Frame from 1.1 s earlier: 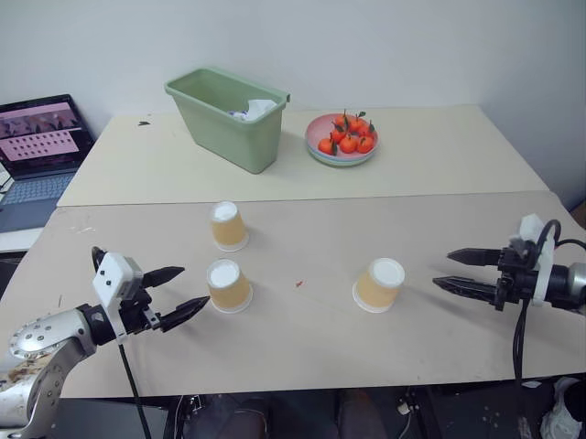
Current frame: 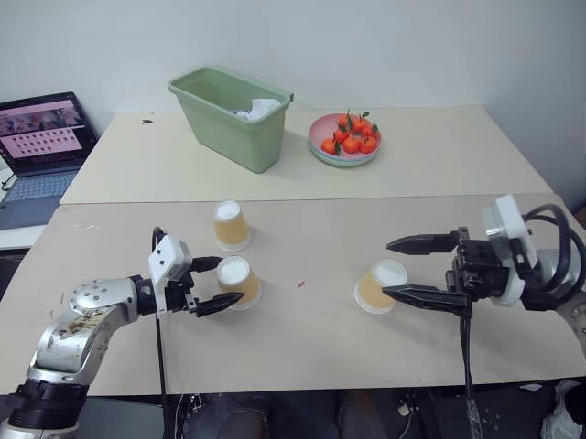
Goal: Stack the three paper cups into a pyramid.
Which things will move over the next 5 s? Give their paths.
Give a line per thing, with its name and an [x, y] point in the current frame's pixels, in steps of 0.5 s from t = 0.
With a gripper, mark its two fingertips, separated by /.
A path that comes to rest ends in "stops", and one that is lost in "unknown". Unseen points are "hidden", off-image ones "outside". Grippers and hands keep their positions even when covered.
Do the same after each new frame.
tan paper cup: [238, 283] [262, 273] [292, 262] [306, 259] [315, 256] [322, 254] [318, 258] stops
tan paper cup: [231, 226] [232, 226] [233, 225] [234, 225] [235, 225] [235, 225] [232, 225] [229, 226] [234, 225] [233, 225] [243, 223]
left gripper: [224, 259]/[245, 294] [253, 249]/[274, 282] [287, 239]/[308, 267] [303, 236]/[324, 263] [313, 234]/[333, 261] [320, 233]/[340, 258] [278, 221]/[300, 246] [235, 209]/[261, 235] [207, 215]/[236, 234] [212, 205]/[241, 222] [232, 203]/[255, 218]
right gripper: [385, 247]/[381, 290] [384, 249]/[379, 292] [385, 251]/[378, 293] [385, 250]/[377, 291] [384, 248]/[376, 289] [384, 247]/[375, 288] [383, 247]/[375, 289] [382, 248]/[375, 290] [376, 242]/[369, 283] [381, 242]/[373, 283] [387, 235]/[376, 276]

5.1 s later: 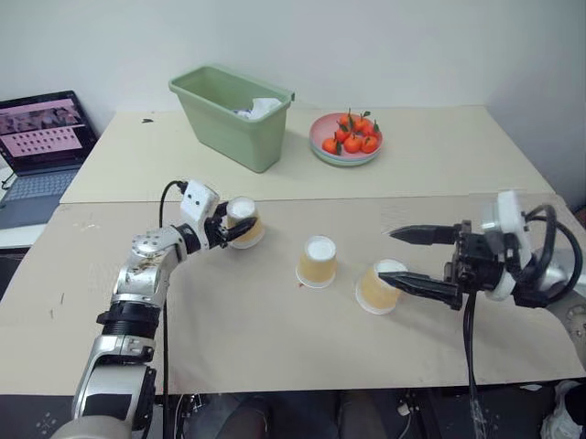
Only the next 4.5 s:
tan paper cup: [244, 222] [260, 241] [276, 254] [280, 257] [281, 258] [279, 259] [277, 259] [275, 260] [272, 260] [270, 261]
tan paper cup: [381, 286] [379, 286] [381, 286] [381, 286] [382, 286] [379, 283] [377, 273] [375, 264] [338, 232] [295, 225]
left gripper: [236, 202]/[257, 218] [252, 216]/[273, 238] [270, 229]/[289, 253] [274, 233]/[291, 264] [274, 234]/[290, 273] [274, 230]/[290, 275] [262, 226]/[280, 266] [250, 221]/[270, 258] [239, 223]/[262, 257] [237, 224]/[262, 257]
right gripper: [388, 234]/[377, 274] [387, 227]/[376, 267] [387, 231]/[375, 270] [403, 245]/[388, 281] [424, 262]/[405, 294] [424, 274]/[405, 304] [405, 257]/[386, 285] [386, 240]/[368, 267] [344, 202]/[333, 236] [296, 190]/[293, 230]

